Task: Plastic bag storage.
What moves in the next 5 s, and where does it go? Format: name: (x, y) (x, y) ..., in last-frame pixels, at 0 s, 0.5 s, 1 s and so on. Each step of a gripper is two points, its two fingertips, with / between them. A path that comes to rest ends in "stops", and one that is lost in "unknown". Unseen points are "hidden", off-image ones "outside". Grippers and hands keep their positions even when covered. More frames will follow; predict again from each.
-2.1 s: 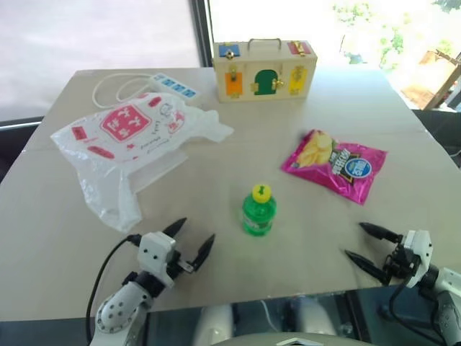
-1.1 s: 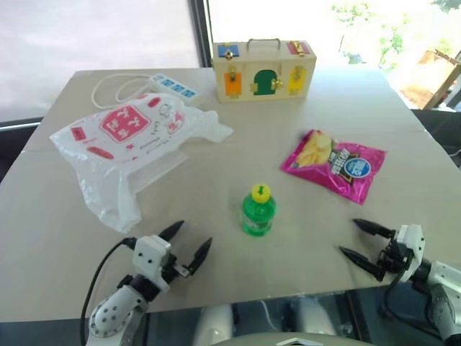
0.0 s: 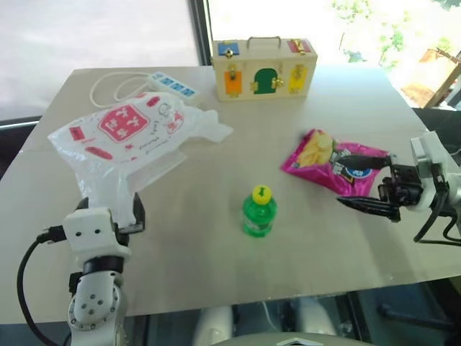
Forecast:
white plastic bag with red print: (131, 148) (131, 148) (133, 147) (135, 146) (147, 146) (148, 144) (148, 144) (176, 149) (210, 161) (197, 160) (185, 155)
green bottle with yellow cap: (259, 211) (259, 211) (259, 211) (259, 211) (238, 197) (207, 195) (212, 183) (235, 167) (254, 159) hidden hidden
left gripper: (86, 197)/(136, 192) (96, 200)/(142, 192) (113, 190)/(141, 186) (138, 182)/(142, 181) (166, 181)/(170, 180) (174, 182)/(178, 182) (171, 185)/(174, 185) (216, 194)/(220, 193) (243, 213)/(246, 215) (215, 197)/(218, 198) (184, 173)/(187, 173)
right gripper: (336, 199)/(336, 161) (339, 197)/(336, 156) (311, 211)/(311, 172) (278, 228)/(282, 192) (251, 233)/(256, 197) (213, 220)/(219, 189) (216, 208)/(223, 181) (236, 194)/(243, 166) (250, 187)/(260, 159) (219, 176)/(230, 150) (236, 162)/(248, 138)

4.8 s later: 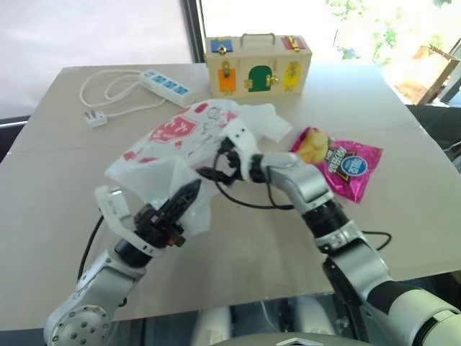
white plastic bag with red print: (189, 156) (179, 154) (181, 151) (182, 151) (183, 151) (184, 151) (186, 152) (187, 153) (183, 148) (181, 154) (179, 160)
pink bag of potato chips: (335, 164) (335, 164) (335, 164) (335, 164) (331, 161) (332, 183) (297, 195) (262, 192) (243, 148) (226, 161) (209, 175)
left gripper: (198, 180)/(201, 180) (164, 163)/(166, 163) (138, 143)/(141, 143) (141, 143)/(144, 143) (144, 143)/(147, 143) (148, 147)/(151, 147) (153, 151)/(156, 151) (161, 157)/(164, 157) (174, 172)/(177, 172) (180, 176)/(183, 176) (186, 180)/(189, 180)
right gripper: (196, 170)/(210, 144) (297, 151)/(305, 128) (359, 153)/(361, 149) (346, 158)/(349, 164) (338, 160)/(341, 164) (346, 184)/(348, 187) (313, 194)/(315, 195) (274, 186)/(276, 186) (256, 141)/(258, 140) (248, 160)/(254, 147) (240, 180)/(249, 154)

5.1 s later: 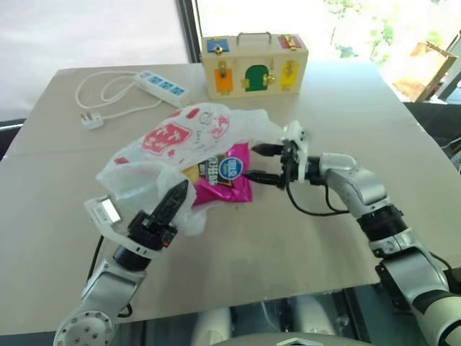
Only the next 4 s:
white plastic bag with red print: (179, 160) (180, 160) (180, 161) (180, 160) (203, 153) (234, 112) (258, 110) (298, 177) (310, 197)
pink bag of potato chips: (211, 174) (212, 174) (213, 173) (213, 172) (209, 164) (243, 124) (265, 140) (287, 188) (292, 201)
left gripper: (185, 180)/(188, 180) (187, 181)/(190, 181) (188, 181)/(191, 182) (189, 182)/(192, 182) (174, 157)/(177, 158) (14, 0)/(19, 0) (69, 30)/(73, 32) (151, 182)/(167, 184) (178, 220)/(201, 232)
right gripper: (241, 174)/(251, 149) (244, 163)/(256, 140) (246, 151)/(262, 131) (255, 133)/(263, 128) (304, 114)/(306, 112) (370, 8)/(377, 4) (390, 0)/(397, 0) (395, 161)/(411, 156) (392, 215)/(418, 200)

